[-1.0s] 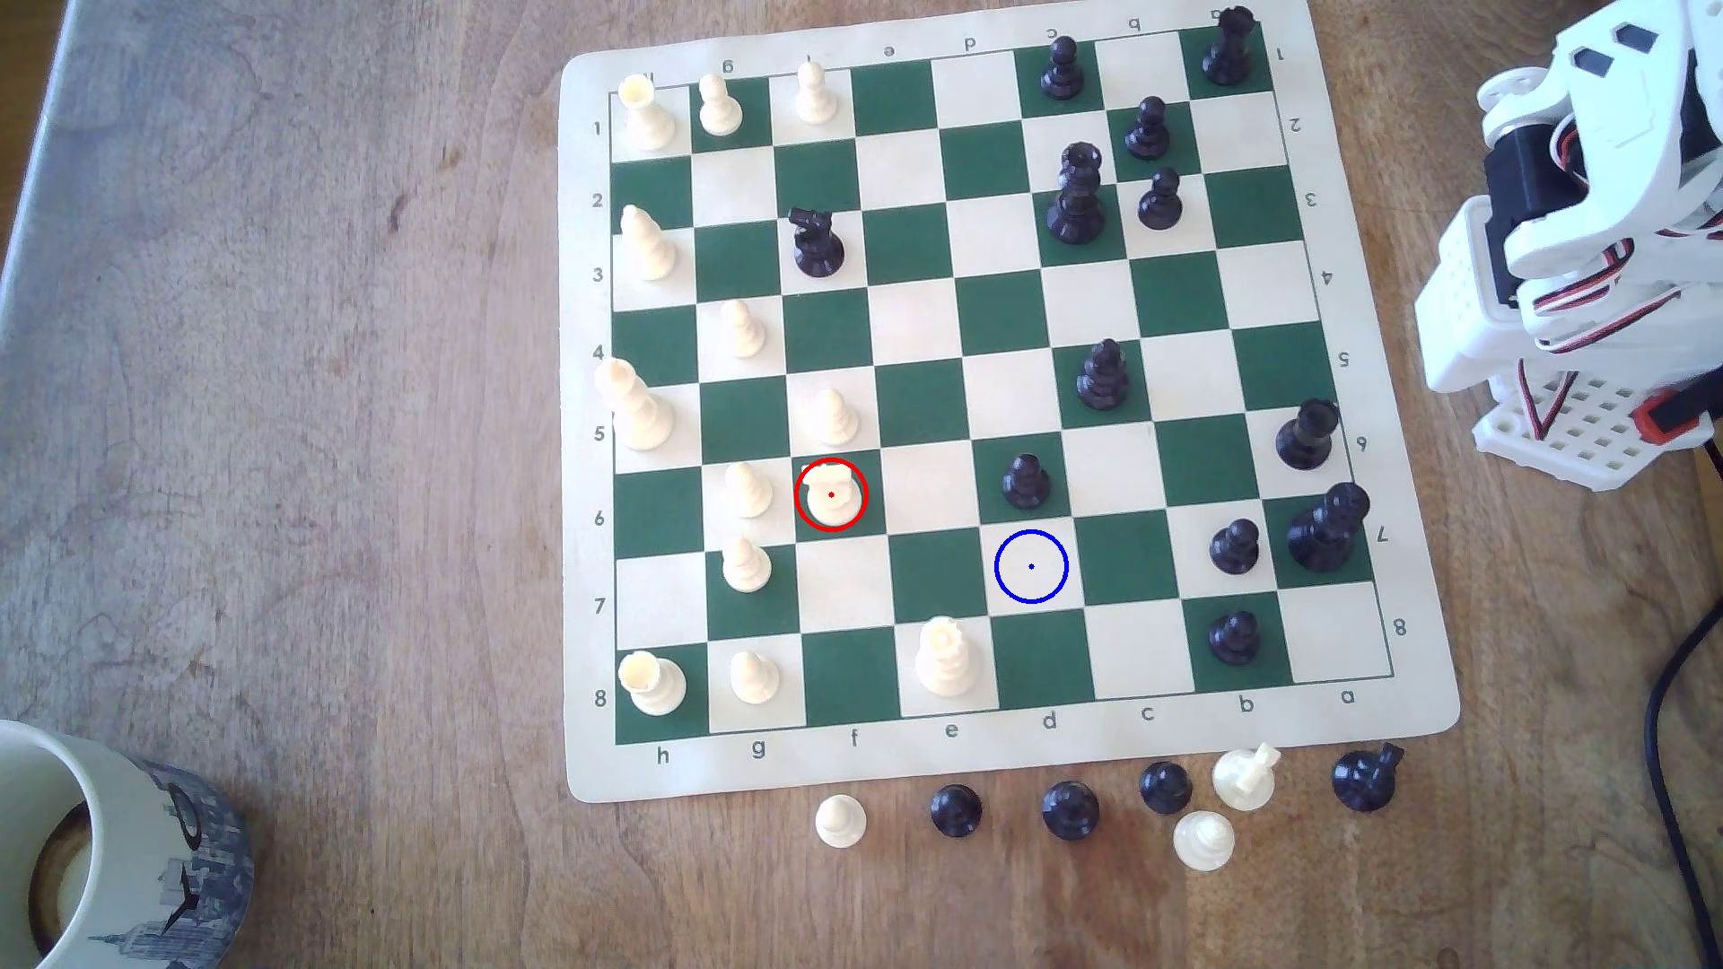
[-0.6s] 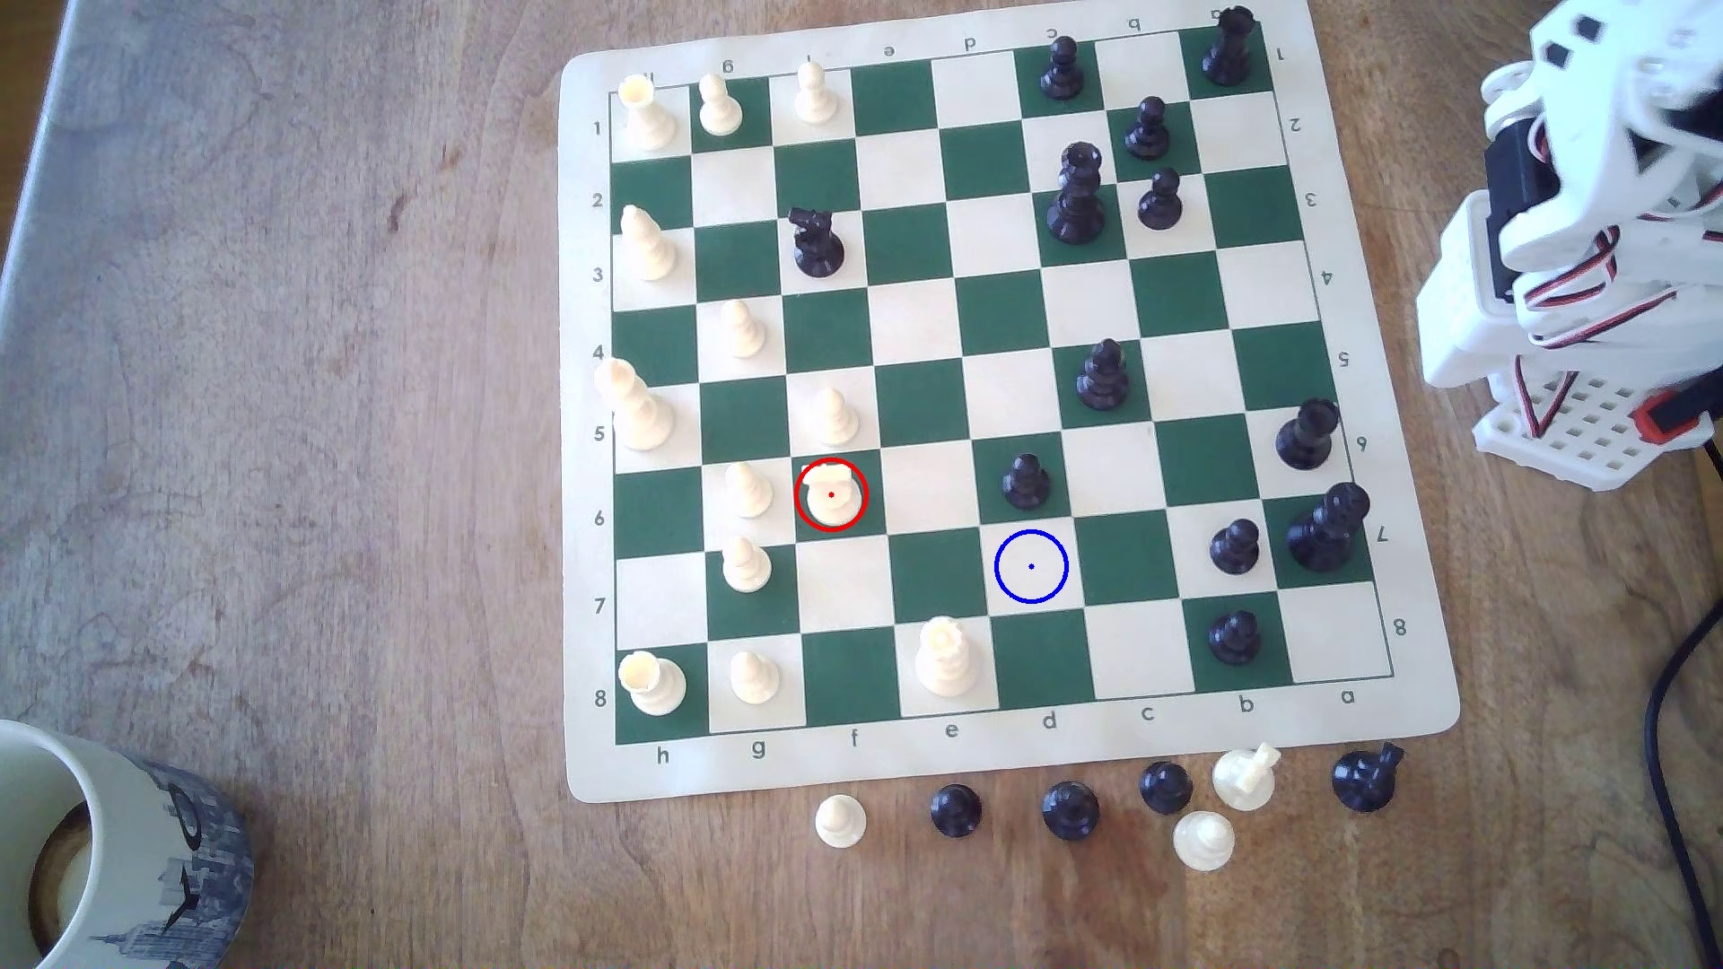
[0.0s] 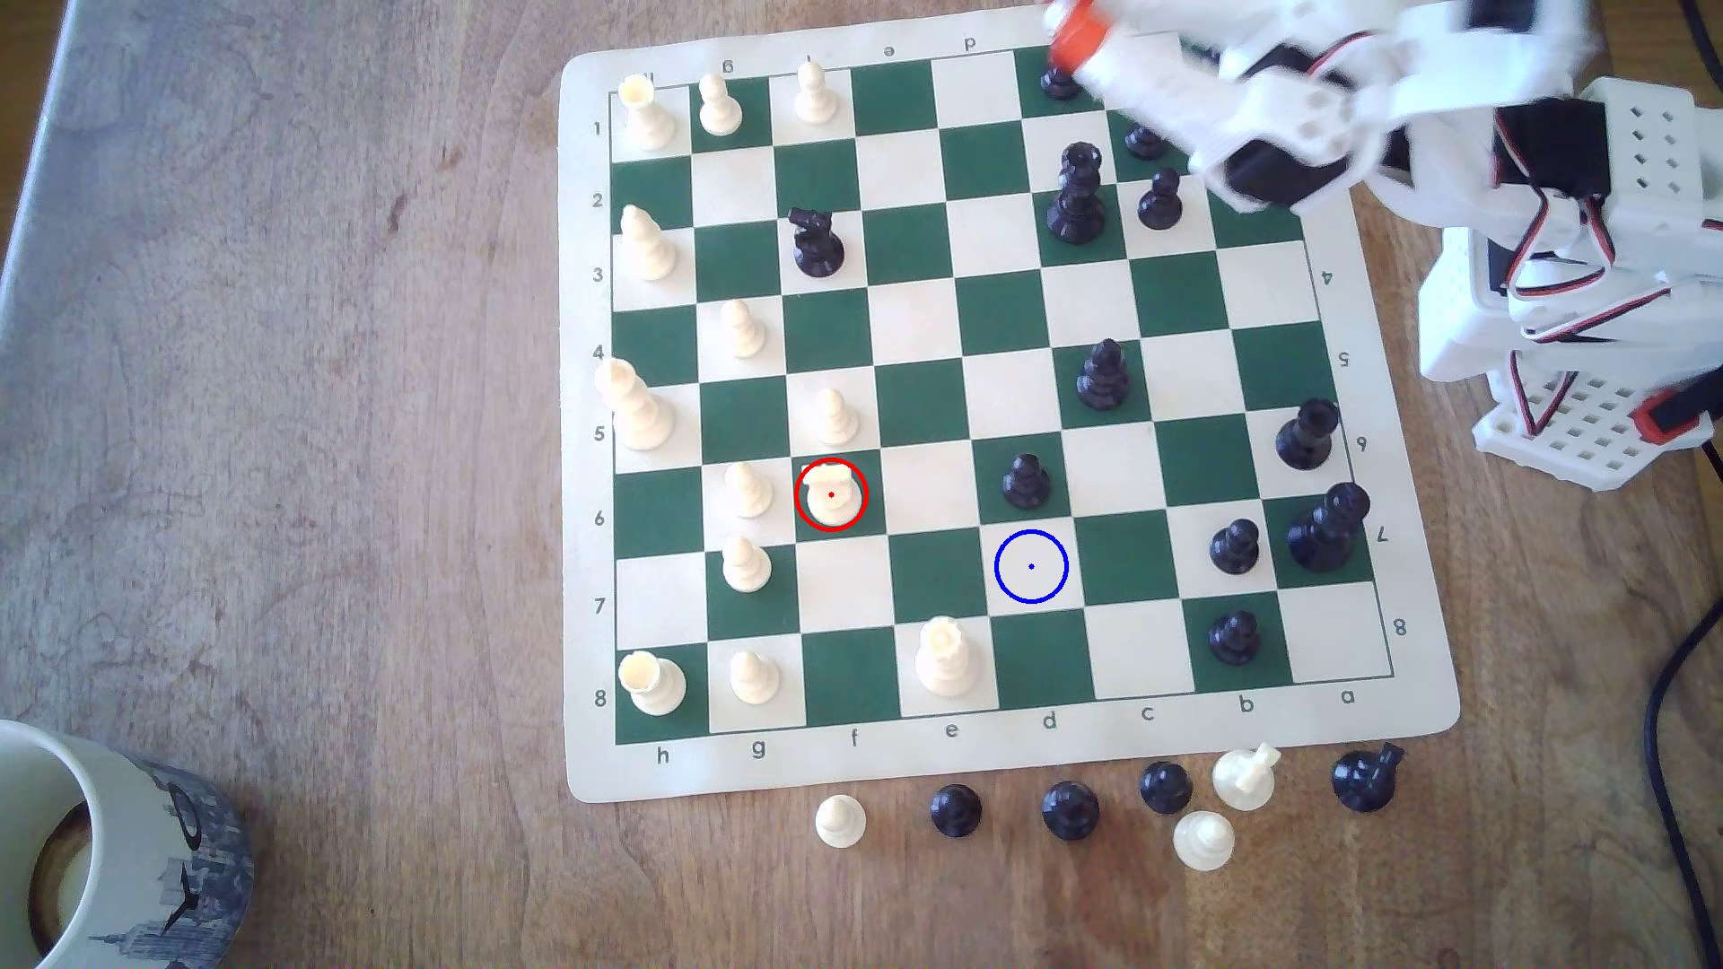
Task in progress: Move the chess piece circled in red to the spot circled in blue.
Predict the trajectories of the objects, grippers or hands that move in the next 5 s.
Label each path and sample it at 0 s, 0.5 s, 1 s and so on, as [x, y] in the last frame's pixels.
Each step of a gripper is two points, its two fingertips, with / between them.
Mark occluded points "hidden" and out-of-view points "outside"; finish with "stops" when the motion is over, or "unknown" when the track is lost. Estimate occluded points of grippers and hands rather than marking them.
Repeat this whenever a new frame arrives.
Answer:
white chess knight: [832, 493] [832, 493] [832, 493] [832, 493] [832, 493] [832, 493] [832, 493] [850, 488] [896, 477] [941, 465] [980, 498]
gripper: outside [948, 147]/[950, 166] [866, 298]/[872, 329] [853, 384]/[857, 417] [839, 410]/[843, 445] [813, 455]/[817, 490] [799, 477]/[804, 511] [799, 479]/[802, 495] [787, 472]/[789, 480] [897, 448]/[899, 457] [985, 516]/[988, 524]

